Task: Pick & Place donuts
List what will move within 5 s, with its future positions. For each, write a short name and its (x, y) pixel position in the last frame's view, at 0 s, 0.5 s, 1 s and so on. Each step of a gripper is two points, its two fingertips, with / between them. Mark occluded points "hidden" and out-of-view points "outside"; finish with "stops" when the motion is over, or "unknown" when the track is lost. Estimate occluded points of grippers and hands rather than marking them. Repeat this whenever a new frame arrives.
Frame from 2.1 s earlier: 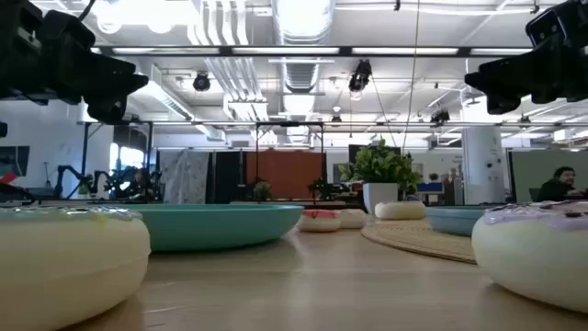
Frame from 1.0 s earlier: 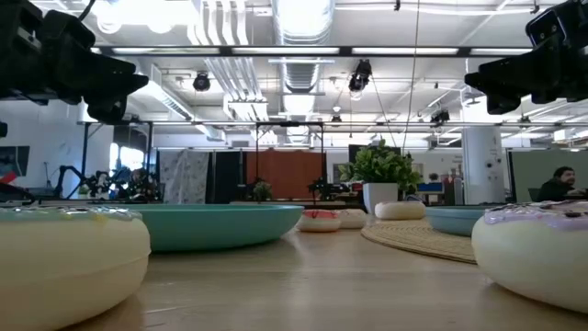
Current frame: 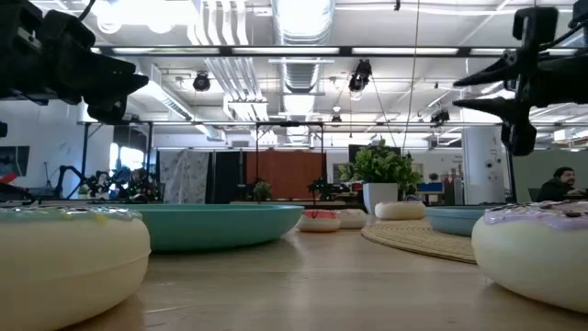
large pink-iced donut: (401, 211) (401, 211) (401, 211) (401, 211) (401, 211) (401, 211) (393, 211) (393, 211) (393, 211) (419, 182) (453, 174)
robot's right gripper: (452, 92)/(452, 105) (428, 131)/(435, 140) (420, 173)/(441, 179) (415, 163)/(438, 172) (418, 164)/(439, 174) (424, 182)/(445, 189) (409, 198)/(429, 207) (402, 205)/(422, 213) (390, 209)/(407, 216) (418, 194)/(418, 194) (484, 148)/(484, 148)

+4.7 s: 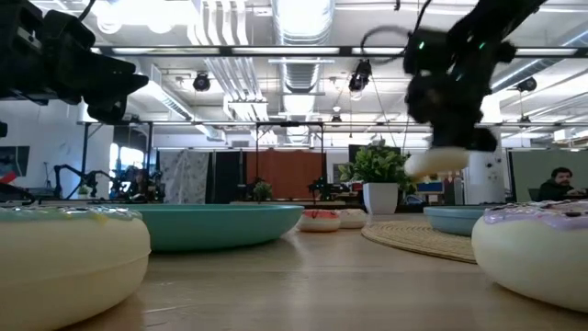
large pink-iced donut: (436, 163) (464, 182) (486, 201) (483, 209) stops
large purple-iced donut: (555, 255) (555, 255) (555, 255) (555, 255) (555, 255) (555, 255) (557, 247) (566, 211) (575, 174) (579, 159) (573, 176)
robot's right gripper: (440, 163)/(440, 163) (511, 178)/(511, 178) (475, 193)/(480, 200) (447, 159)/(459, 166) (454, 131)/(433, 145) (494, 118)/(438, 142) (545, 145)/(467, 171) outside/(504, 258) (530, 135)/(528, 136) outside (564, 177)/(584, 182)

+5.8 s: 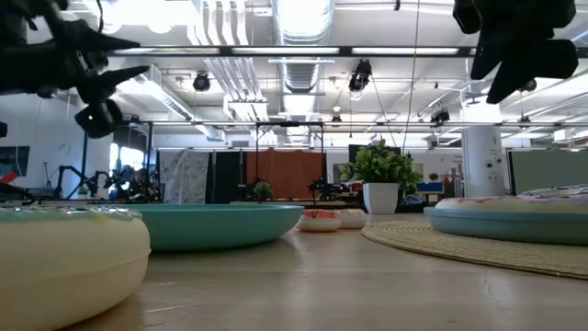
large blue-iced donut: (51, 267) (51, 267) (51, 267) (51, 267) (51, 267) (51, 267) (51, 267) (52, 268) (296, 77) (404, 78) (479, 128)
robot's left gripper: (146, 67)/(140, 51) (154, 65)/(152, 49) (148, 48)/(146, 28) (62, 79)/(40, 56) outside outside outside outside (268, 56)/(267, 56) (507, 33)/(507, 33) (582, 134)/(585, 133)
robot's right gripper: (475, 81)/(488, 101) (446, 67)/(457, 92) (416, 86)/(429, 121) (386, 76)/(397, 116) (419, 75)/(426, 112) (453, 65)/(455, 106) (462, 79)/(465, 116) (471, 66)/(471, 106) outside outside outside

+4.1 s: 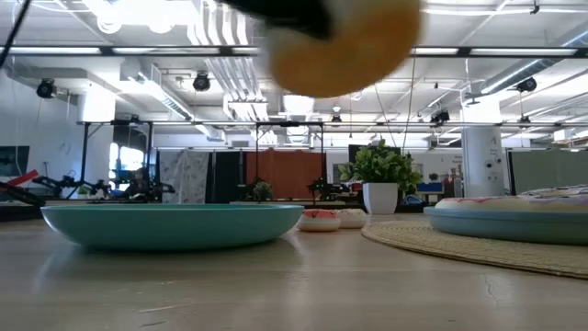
large blue-iced donut: (345, 39) (419, 88) (493, 138) (554, 183) (556, 204) stops
robot's left gripper: (346, 27)/(345, 27) (539, 54)/(539, 54) (586, 143)/outside (536, 149)/(558, 147) (477, 157)/(492, 153) (326, 132)/(332, 127) (254, 169)/(264, 164) (244, 210)/(255, 205) (254, 220)/(263, 217) (262, 170)/(262, 170) (155, 177)/(155, 177)

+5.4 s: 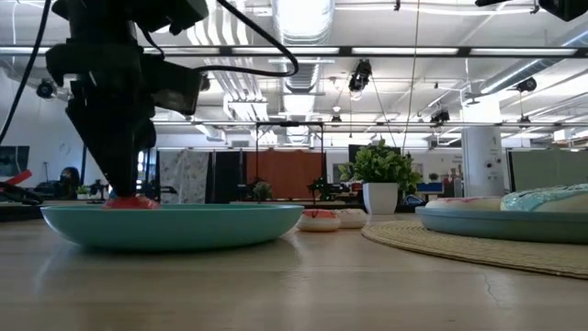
small yellow donut: hidden hidden hidden hidden (217, 132) (210, 151) (198, 182) (202, 205) (204, 213) stops
robot's left gripper: (134, 197)/(130, 193) (171, 170)/(176, 171) (160, 204)/(166, 202) (170, 220)/(175, 218) (218, 170)/(218, 170) (188, 172)/(188, 172) (196, 185)/(199, 181) (193, 183)/(189, 176) (197, 175)/(198, 170) (213, 191)/(219, 188) (217, 223)/(222, 221)
robot's right gripper: outside/(476, 2) outside/(476, 2) outside/(476, 4) outside/(476, 6) outside/(476, 6) outside/(476, 7) outside/(477, 10) outside/(476, 15) outside/(468, 27) outside/(461, 31) (453, 4)/(463, 40)

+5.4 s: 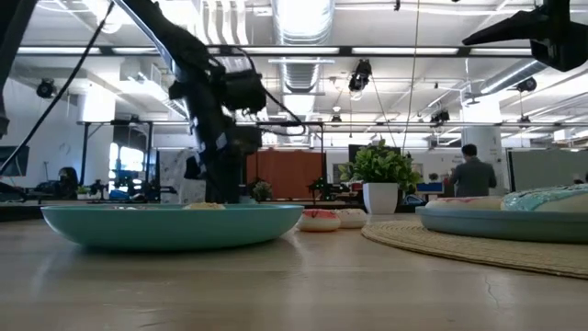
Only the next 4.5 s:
small pale pink donut: (349, 219) (349, 219) (349, 219) (349, 219) (349, 219) (356, 219) (288, 144) hidden hidden hidden
robot's left gripper: (238, 205)/(238, 205) (218, 155)/(218, 155) (225, 198)/(227, 194) (304, 149)/(309, 141) (333, 208)/(340, 204) (347, 226)/(350, 224) (287, 144)/(287, 144) (109, 194)/(107, 193) (151, 161)/(140, 151) (296, 169)/(302, 160)
robot's right gripper: (454, 5)/(463, 41) (454, 9)/(464, 44) (454, 5)/(463, 41) (454, 6)/(463, 42) (454, 6)/(463, 42) (454, 7)/(464, 43) (457, 12)/(467, 47) (458, 17)/(468, 51) stops

